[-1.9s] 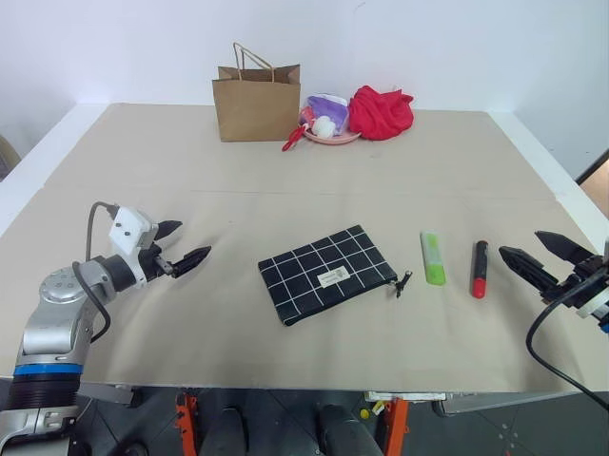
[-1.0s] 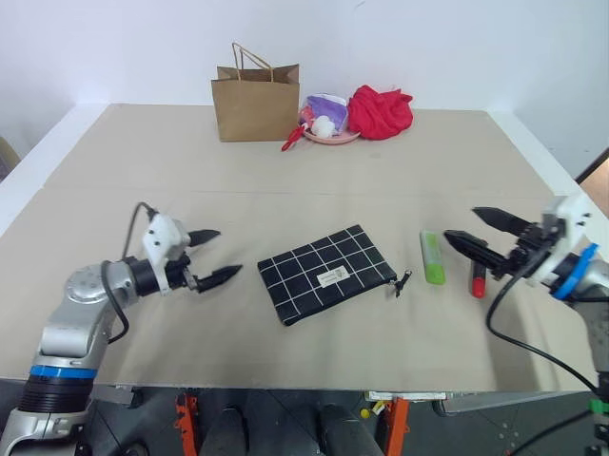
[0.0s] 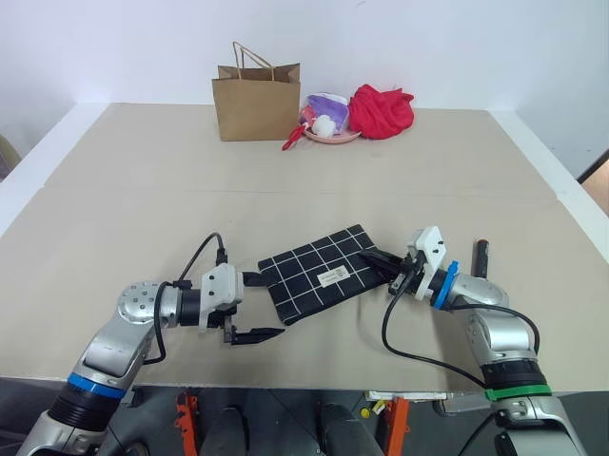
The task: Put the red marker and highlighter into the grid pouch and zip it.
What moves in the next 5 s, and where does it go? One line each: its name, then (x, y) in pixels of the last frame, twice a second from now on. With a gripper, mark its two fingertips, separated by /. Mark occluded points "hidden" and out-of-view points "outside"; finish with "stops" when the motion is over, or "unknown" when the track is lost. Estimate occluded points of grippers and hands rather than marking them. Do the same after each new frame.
black grid pouch: (325, 274) (325, 274) (328, 265) (323, 258) (324, 255) (328, 259) (332, 262) (339, 256) (342, 252) (341, 257) (339, 260)
left gripper: (278, 279)/(285, 330) (294, 274)/(297, 323) (300, 293)/(301, 306) (291, 282)/(290, 287) (285, 268)/(284, 273) (288, 270)/(287, 275) (291, 272)/(290, 277) (302, 273)/(301, 279) stops
right gripper: (362, 250)/(358, 254) (359, 251)/(355, 255) (358, 249)/(354, 254) (367, 234)/(352, 253) (391, 250)/(370, 279) (372, 254)/(359, 272) (352, 258)/(348, 265) (306, 255)/(304, 259) (285, 257)/(282, 262) (323, 230)/(309, 250) (393, 206)/(372, 224)

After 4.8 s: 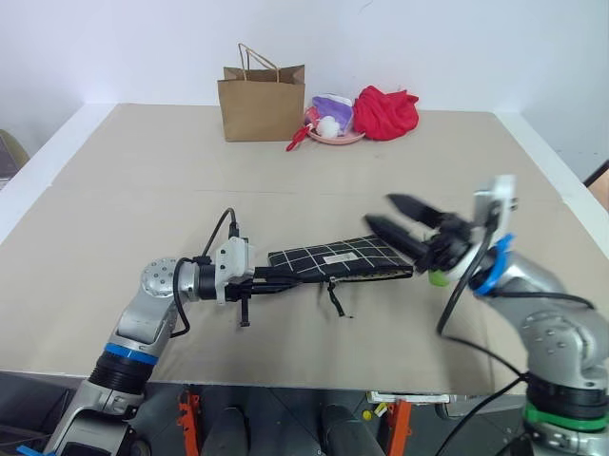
black grid pouch: (340, 260) (339, 260) (338, 259) (337, 258) (340, 261) (343, 264) (348, 266) stops
green highlighter: (433, 258) (431, 258) (428, 257) (425, 256) (411, 277) (400, 294) (393, 288) (374, 279) (365, 275) stops
right gripper: (386, 196)/(364, 217) (404, 221)/(384, 236) (421, 247)/(404, 255) (435, 267)/(420, 271) (423, 279)/(414, 291) (414, 288)/(409, 307) (406, 283)/(400, 301) (406, 277)/(403, 302) (459, 263)/(441, 279) (497, 260)/(463, 263) (482, 266)/(458, 269)

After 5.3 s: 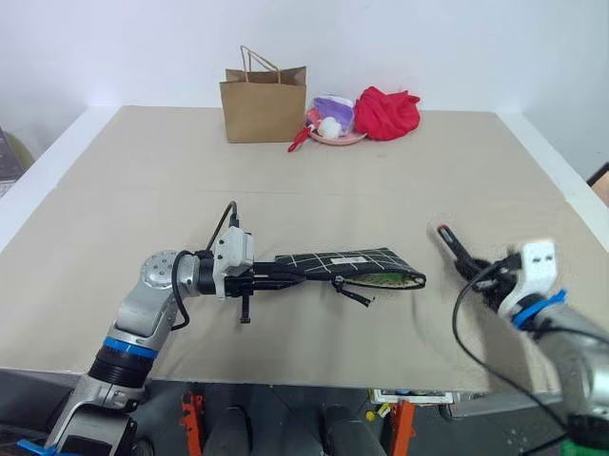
black marker with red cap: (461, 252) (412, 294) (409, 292) (398, 286) (380, 277) (350, 265) (357, 272) hidden hidden hidden hidden
right gripper: (470, 257)/(457, 263) (427, 290)/(424, 307) (420, 287)/(417, 304) (406, 280)/(403, 298) (395, 276)/(394, 305) (392, 283)/(401, 336) (348, 273)/(355, 327) (344, 286)/(344, 293) (337, 276)/(344, 300) (324, 282)/(328, 305) (319, 288)/(324, 293)

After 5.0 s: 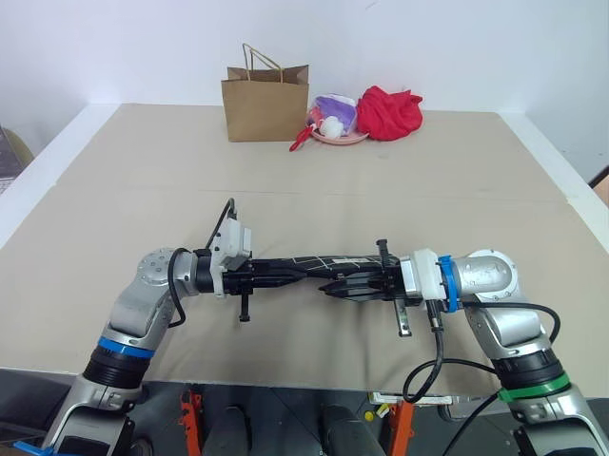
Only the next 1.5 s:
black grid pouch: (347, 268) (344, 267) (344, 264) (330, 276)
left gripper: (308, 271)/(307, 276) (304, 269)/(303, 274) (298, 269)/(297, 274) (276, 237)/(284, 274)
right gripper: (319, 288)/(324, 293) (346, 274)/(347, 279) (445, 271)/(445, 275) (426, 232)/(416, 263)

